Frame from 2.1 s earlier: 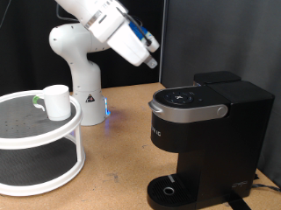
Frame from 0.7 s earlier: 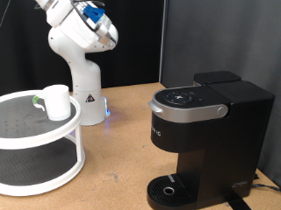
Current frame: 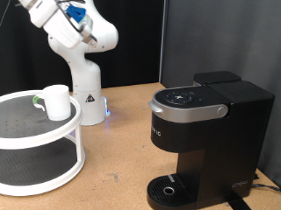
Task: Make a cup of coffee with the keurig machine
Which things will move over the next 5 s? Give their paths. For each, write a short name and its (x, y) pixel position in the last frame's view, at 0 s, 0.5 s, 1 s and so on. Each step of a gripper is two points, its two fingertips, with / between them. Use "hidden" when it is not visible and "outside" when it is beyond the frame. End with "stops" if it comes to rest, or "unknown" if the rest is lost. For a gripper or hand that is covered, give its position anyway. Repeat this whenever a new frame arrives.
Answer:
white robot gripper: (95, 45)/(95, 43) (70, 34)/(71, 32) (56, 38)/(57, 36) (34, 36)/(35, 35) (26, 35)/(28, 33) (27, 42)/(28, 40) (29, 58)/(30, 56) (35, 73)/(37, 67) (38, 85)/(41, 74) (40, 94)/(43, 80) (42, 100)/(45, 86)

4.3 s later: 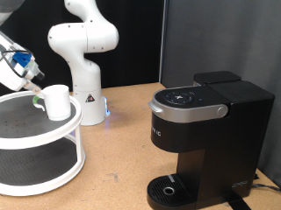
white mug with green-taped handle: (56, 102) (56, 102) (56, 102) (56, 102) (59, 98) (63, 94) (65, 84) (66, 73) (91, 83) (106, 89) (111, 95)
white robot gripper: (39, 92)/(43, 77) (41, 98)/(45, 83) (43, 103)/(47, 89) (45, 107)/(49, 93) (47, 101)/(50, 92) (50, 94)/(51, 90) (51, 84)/(52, 81) (52, 73)/(53, 70) (76, 82)/(77, 79) (91, 88)/(92, 85) (96, 95)/(97, 91)

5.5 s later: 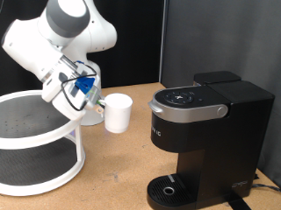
white mug with green-taped handle: (116, 112) (122, 130) (127, 142) (135, 148) (144, 154) (154, 160) (161, 167) (165, 171) (168, 172) (170, 175) (171, 176)
white robot gripper: (102, 112)/(104, 108) (108, 129)/(110, 125) (113, 141)/(114, 136) (121, 147)/(123, 143) (131, 153)/(132, 148) (140, 158)/(141, 154) (147, 165)/(148, 161) (151, 169)/(153, 165) (154, 171)/(155, 165) (154, 176)/(156, 162) (144, 176)/(147, 154)

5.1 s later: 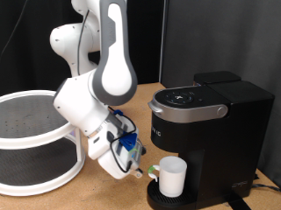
white robot gripper: (141, 176)/(144, 152) (124, 161)/(129, 136) (127, 148)/(130, 125) (129, 126)/(130, 106) (126, 104)/(125, 86) (127, 83)/(125, 67) (135, 71)/(131, 58) (150, 67)/(144, 56) (162, 59)/(154, 50) (175, 46)/(157, 38) (191, 54)/(169, 42)

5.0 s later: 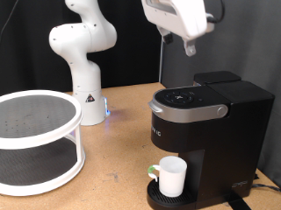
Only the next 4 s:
white robot gripper: (191, 54)/(169, 42) (193, 75)/(172, 62) (185, 89)/(175, 84) (183, 93)/(180, 91) (183, 95)/(180, 93) (183, 97)/(180, 96) (182, 98)/(179, 97) stops

